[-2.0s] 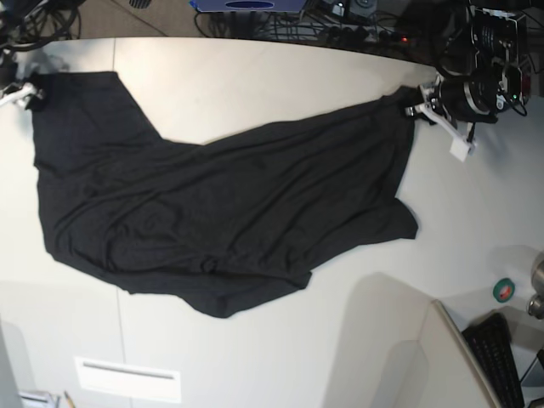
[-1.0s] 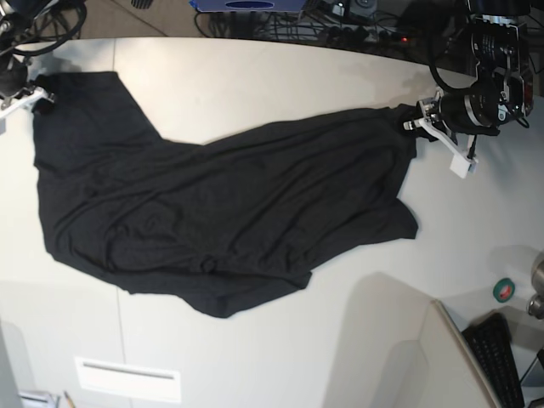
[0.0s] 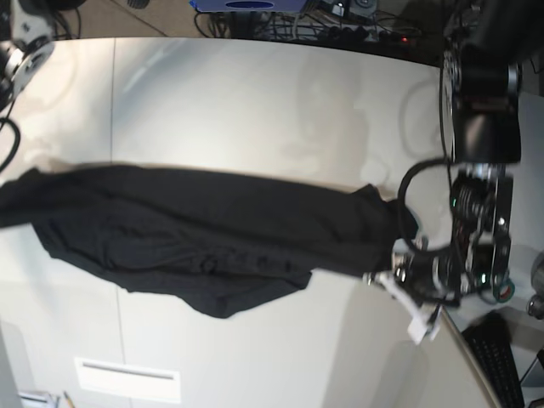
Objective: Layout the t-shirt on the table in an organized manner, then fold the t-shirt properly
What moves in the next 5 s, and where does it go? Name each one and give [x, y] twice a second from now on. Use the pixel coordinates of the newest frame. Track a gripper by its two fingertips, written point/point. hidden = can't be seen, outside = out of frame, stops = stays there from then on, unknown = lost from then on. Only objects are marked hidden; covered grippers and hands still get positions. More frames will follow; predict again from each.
black t-shirt: [208, 229] [214, 318] [119, 379] [197, 272] [217, 229] [225, 220] [230, 213] [232, 208] [235, 205] stops
robot's left gripper: [379, 277]/[378, 277] outside outside [388, 215]/[387, 215] [390, 164]/[389, 164] [439, 152]/[438, 152] [443, 126]/[442, 126] [431, 124]/[430, 125] [466, 98]/[424, 101] [469, 81]/[429, 85] [442, 97]/[407, 100]
robot's right gripper: outside outside outside outside [4, 102]/[3, 102] [22, 86]/[21, 86] [27, 73]/[26, 73] [26, 90]/[25, 90] stops

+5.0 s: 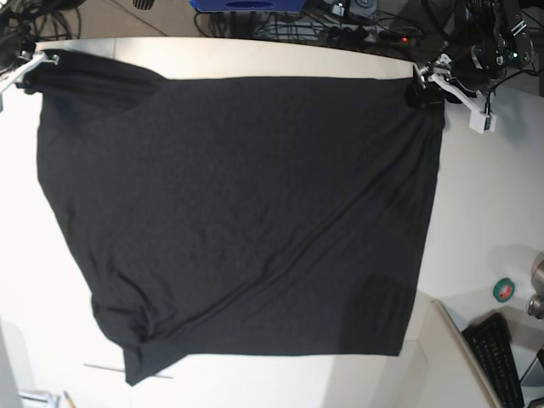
black t-shirt: [235, 205] [235, 205] [237, 192] [243, 208] [249, 223] [253, 236] [253, 241] [253, 245] stops
robot's left gripper: [442, 97]/[407, 100] [423, 89]/[422, 89] [432, 79]/[431, 79] [436, 82]/[434, 82] [451, 139]/[449, 139] [433, 159]/[431, 159] [427, 183]/[426, 183] [426, 194]/[424, 194] [423, 199]/[422, 200] [447, 226]/[412, 234] [453, 151]/[425, 168]
robot's right gripper: [27, 90]/[26, 90] [27, 90]/[26, 90] [3, 83]/[2, 83] [2, 94]/[1, 94] [19, 195]/[18, 195] [62, 258]/[61, 258] [75, 282]/[74, 282] [68, 298]/[67, 298] [69, 294]/[68, 293] [67, 290]/[38, 280] [43, 195]/[21, 178]

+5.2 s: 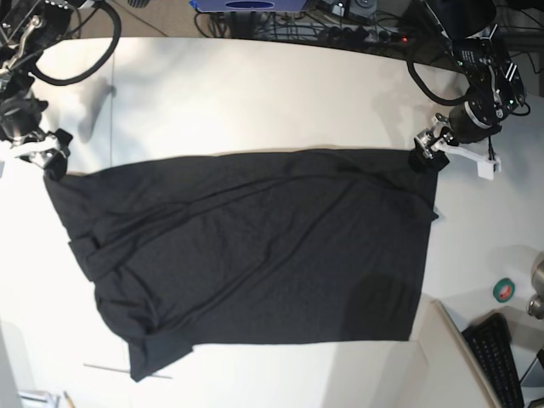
black t-shirt: [253, 247] [253, 247] [254, 246] [242, 266] [236, 253] [238, 210] [240, 180] [241, 171] stops
robot's left gripper: [442, 151]/[416, 170] [420, 164]/[419, 165] [423, 164]/[423, 165] [444, 190]/[443, 191] [451, 179]/[450, 179] [459, 123]/[458, 124] [457, 106]/[456, 106] [458, 96]/[457, 96] [519, 89]/[489, 105] [497, 129]/[497, 129] [454, 137]/[454, 137]
robot's right gripper: [50, 181]/[29, 164] [64, 182]/[51, 160] [57, 196]/[52, 180] [15, 225]/[14, 224] [16, 192]/[15, 191] [29, 120]/[28, 119] [35, 91]/[34, 90] [40, 85]/[39, 84] outside [16, 210]/[2, 198] [53, 221]/[39, 210]

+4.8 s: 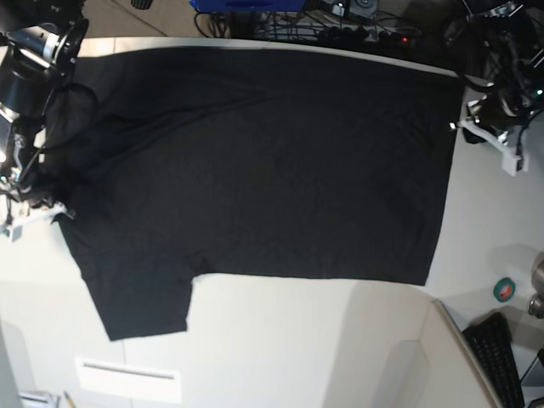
robot's left gripper: [467, 138]/[467, 138] [452, 147]/[452, 147] [452, 147]/[452, 147] [453, 146]/[453, 146] [454, 147]/[454, 147] [455, 144]/[455, 144] [455, 146]/[455, 146] [454, 147]/[454, 147] [451, 203]/[445, 205] [436, 216]/[419, 226] [426, 218]/[425, 219]
robot's right gripper: [55, 221]/[40, 211] [47, 221]/[34, 210] [54, 216]/[54, 215] [45, 213]/[44, 213] [81, 168]/[67, 161] [82, 221]/[64, 208] [91, 219]/[74, 208] [85, 215]/[85, 214] [75, 224]/[75, 224] [71, 224]/[70, 224] [69, 225]/[69, 225]

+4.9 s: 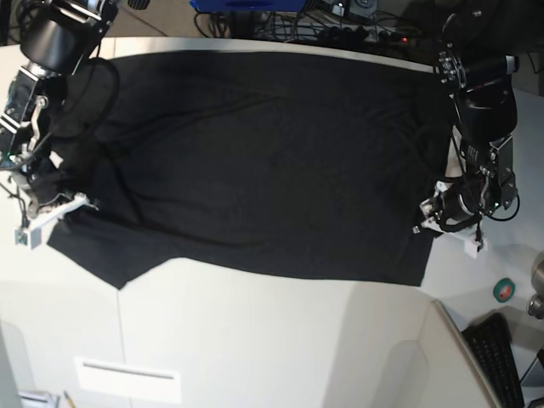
black t-shirt: [242, 163] [240, 160] [238, 149] [236, 143] stops
robot's left gripper: [433, 218]/[418, 227] [432, 219]/[431, 219] [432, 169]/[431, 169] [463, 149]/[431, 157] [480, 193]/[451, 207] [461, 196]/[431, 207] [458, 199]/[427, 208] [457, 204]/[427, 215] [454, 202]/[425, 213] [440, 206]/[437, 207] [429, 225]/[428, 225]

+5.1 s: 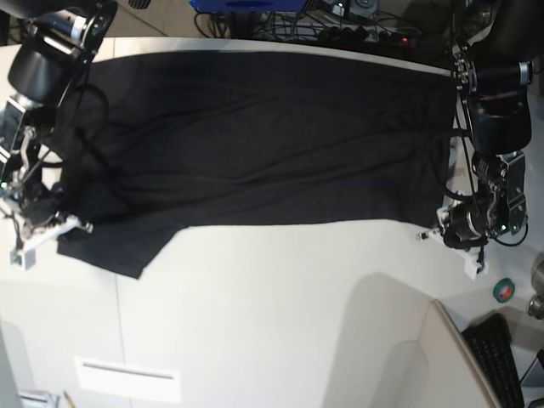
black t-shirt: [240, 145] [245, 164] [246, 167] [241, 164] [237, 154] [237, 148] [236, 136] [235, 130] [236, 127] stops
robot's left gripper: [433, 235]/[432, 235] [433, 272]/[433, 273] [434, 291]/[433, 291] [433, 270]/[432, 270] [439, 250]/[439, 250] [463, 239]/[463, 239] [466, 198]/[466, 198] [465, 177]/[464, 177] [469, 166]/[468, 166] [466, 147]/[465, 147] [465, 142]/[465, 142]
robot's right gripper: [64, 242]/[63, 242] [62, 270]/[61, 269] [60, 281]/[59, 280] [53, 257]/[53, 256] [56, 232]/[55, 232] [49, 239]/[48, 238] [39, 202]/[38, 202] [50, 158]/[49, 158] [54, 131]/[53, 131] [61, 123]/[60, 123] [68, 118]/[55, 117]

